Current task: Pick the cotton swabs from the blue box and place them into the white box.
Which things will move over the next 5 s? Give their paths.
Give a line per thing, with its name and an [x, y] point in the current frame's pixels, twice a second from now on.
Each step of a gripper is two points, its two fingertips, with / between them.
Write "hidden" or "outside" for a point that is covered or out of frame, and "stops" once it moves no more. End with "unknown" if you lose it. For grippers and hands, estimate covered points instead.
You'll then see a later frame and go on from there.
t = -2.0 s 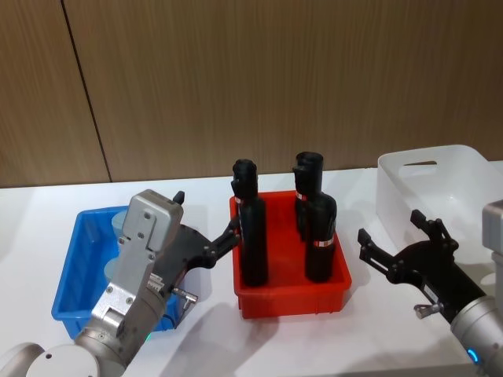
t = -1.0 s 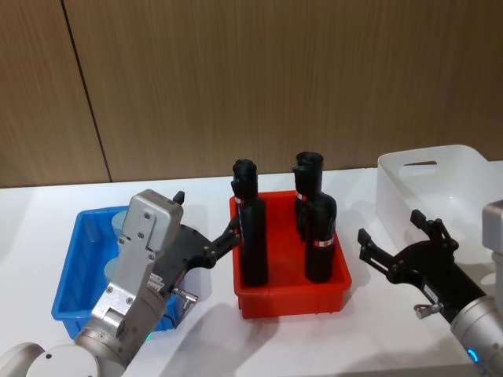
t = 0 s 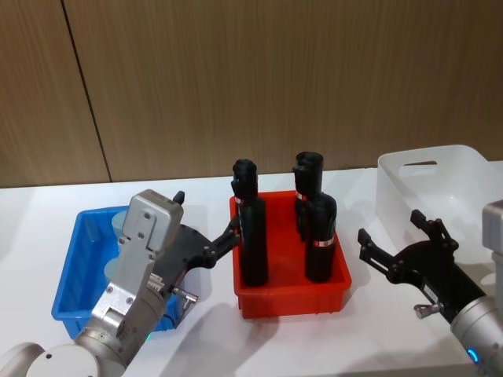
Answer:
cotton swab jar with blue lid: [123, 280] hidden hidden [123, 280] [123, 280] [123, 280] [123, 280] [125, 279] [127, 274] [134, 247] [150, 223]
robot's left gripper: [181, 200]/[232, 224] [170, 200]/[220, 220] [132, 211]/[181, 224] [105, 230]/[153, 235] [101, 242]/[148, 245] [100, 259]/[145, 260] [102, 268]/[147, 270] [109, 273]/[146, 276] [112, 266]/[142, 270] [116, 234]/[148, 240] [132, 208]/[164, 215]

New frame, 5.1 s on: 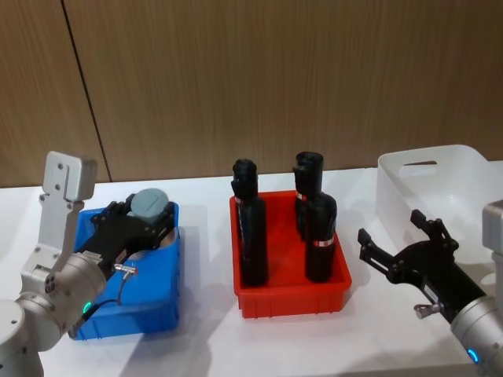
cotton swab jar with blue lid: [153, 218] [183, 213] [221, 213] [255, 214] [269, 213] [273, 212] stops
robot's left gripper: [137, 204]/[169, 212] [165, 197]/[196, 206] [207, 197]/[235, 209] [245, 194]/[271, 209] [259, 191]/[283, 208] [262, 191]/[286, 208] stops
robot's right gripper: [361, 232]/[412, 214] [361, 232]/[412, 214] [361, 232]/[412, 214] [361, 232]/[412, 214] [360, 232]/[410, 213] [348, 240]/[395, 218] [334, 254]/[377, 229] [314, 256]/[354, 231] [295, 252]/[333, 226] [276, 248]/[315, 221] [264, 245]/[301, 217]

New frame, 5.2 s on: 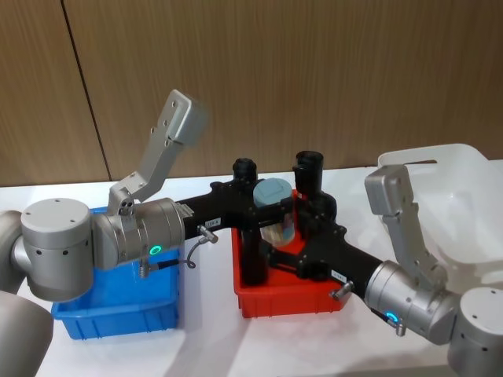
cotton swab jar with blue lid: [274, 212] [274, 212] [274, 213] [273, 210] [289, 205] [305, 201] [369, 189] [442, 178] [481, 179] [468, 231] hidden
robot's right gripper: [260, 243]/[298, 215] [253, 239]/[291, 211] [254, 232]/[278, 214] [255, 229]/[278, 212] [256, 226]/[280, 209] [286, 219]/[310, 204] [348, 203]/[374, 192] [417, 190]/[446, 182] [459, 190]/[489, 184] [459, 195]/[493, 188] [455, 195]/[501, 186]

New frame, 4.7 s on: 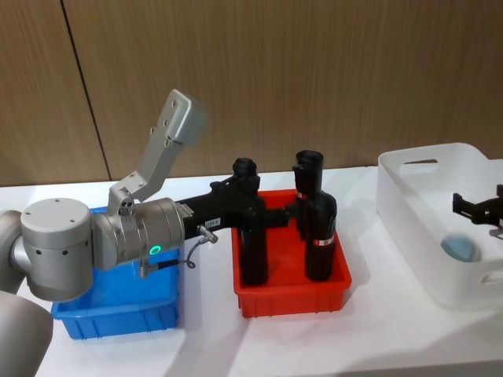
robot's left gripper: [257, 186]/[293, 212] [257, 186]/[293, 212] [257, 186]/[293, 212] [257, 186]/[293, 212] [257, 186]/[293, 212] [247, 190]/[284, 216] [225, 194]/[267, 221] [203, 197]/[250, 223] [183, 200]/[234, 224] stops
robot's right gripper: [455, 196]/[497, 188] [456, 192]/[501, 183] [461, 185]/outside [463, 183]/outside [463, 182]/outside [446, 190]/[494, 178] [412, 205]/[459, 191] [377, 223]/[426, 206] [361, 232]/[412, 214] stops

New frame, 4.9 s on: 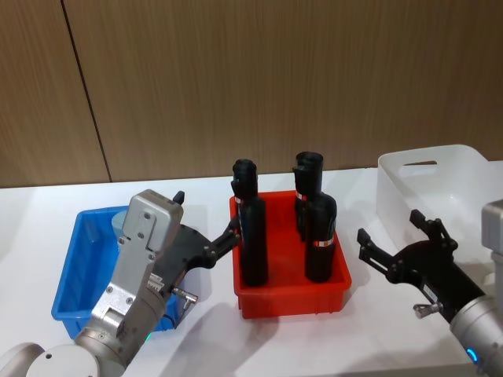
black folded umbrella: [320, 238] [320, 238] [320, 238] [320, 238] [320, 238] [320, 238] [320, 238] [321, 236] [320, 221] [338, 184] [374, 151]
robot's right gripper: [361, 232]/[411, 214] [334, 233]/[381, 213] [311, 232]/[353, 210] [318, 231]/[357, 210] [321, 226]/[357, 206] [309, 225]/[343, 204] [300, 224]/[332, 203] [302, 209]/[322, 196] [304, 191]/[317, 183] [316, 154]/[329, 146] [364, 112]/[379, 105]

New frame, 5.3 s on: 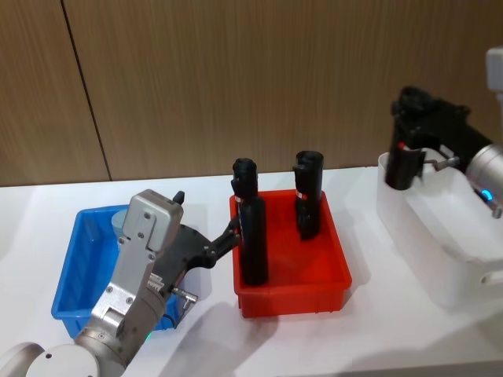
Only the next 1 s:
black folded umbrella: [408, 139] [454, 150] [463, 207]
robot's right gripper: [395, 104]/[411, 97] [444, 114]/[461, 109] [458, 126]/[487, 119]

